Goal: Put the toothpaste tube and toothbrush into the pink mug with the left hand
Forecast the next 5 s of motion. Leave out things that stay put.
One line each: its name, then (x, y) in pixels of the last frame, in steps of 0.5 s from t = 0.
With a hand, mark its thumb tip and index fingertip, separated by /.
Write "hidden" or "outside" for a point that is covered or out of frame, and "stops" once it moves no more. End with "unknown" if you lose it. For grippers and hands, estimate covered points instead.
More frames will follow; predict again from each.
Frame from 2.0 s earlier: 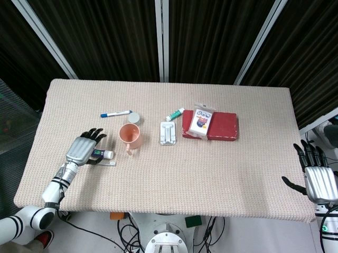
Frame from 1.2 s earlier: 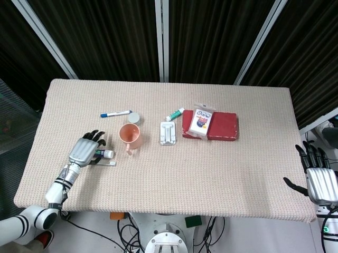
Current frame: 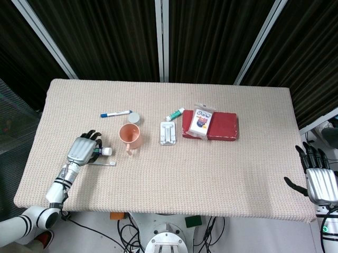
purple toothpaste tube with white cap: (96, 151) (92, 139) (97, 127) (117, 121) (127, 122) (128, 129) (129, 132) (126, 132) stops
left robot hand: (99, 154)/(100, 147) (93, 142)/(91, 133) (98, 130)/(91, 123) (117, 125)/(110, 117) (127, 126)/(121, 117) (128, 132)/(124, 120) (128, 136)/(126, 122) (128, 133)/(129, 119) (111, 131)/(112, 115) (87, 153)/(88, 141) (91, 168)/(92, 158)
right robot hand: (285, 178)/(296, 145) (285, 177)/(297, 145) (285, 176)/(298, 144) (285, 174)/(297, 143) (285, 174)/(297, 143) (285, 174)/(297, 143) (286, 174)/(298, 143) (285, 174)/(298, 142) (285, 172)/(297, 141) (280, 169)/(293, 137) (282, 170)/(295, 138)

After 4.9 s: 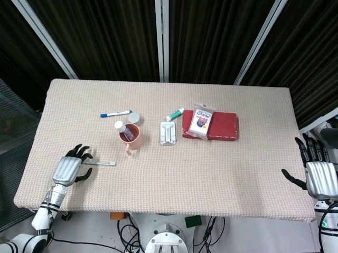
white toothbrush: (95, 163) (95, 163) (95, 163) (95, 164) (94, 161) (92, 145) (108, 120) (121, 118) (128, 118) (129, 121) (131, 126)
left robot hand: (91, 168)/(92, 158) (92, 167)/(93, 159) (92, 167)/(94, 161) (91, 165)/(92, 161) (92, 163)/(93, 159) (90, 149)/(91, 143) (109, 126)/(110, 120) (122, 123)/(121, 117) (128, 123)/(127, 116) (128, 124)/(128, 118) (128, 124)/(130, 116)

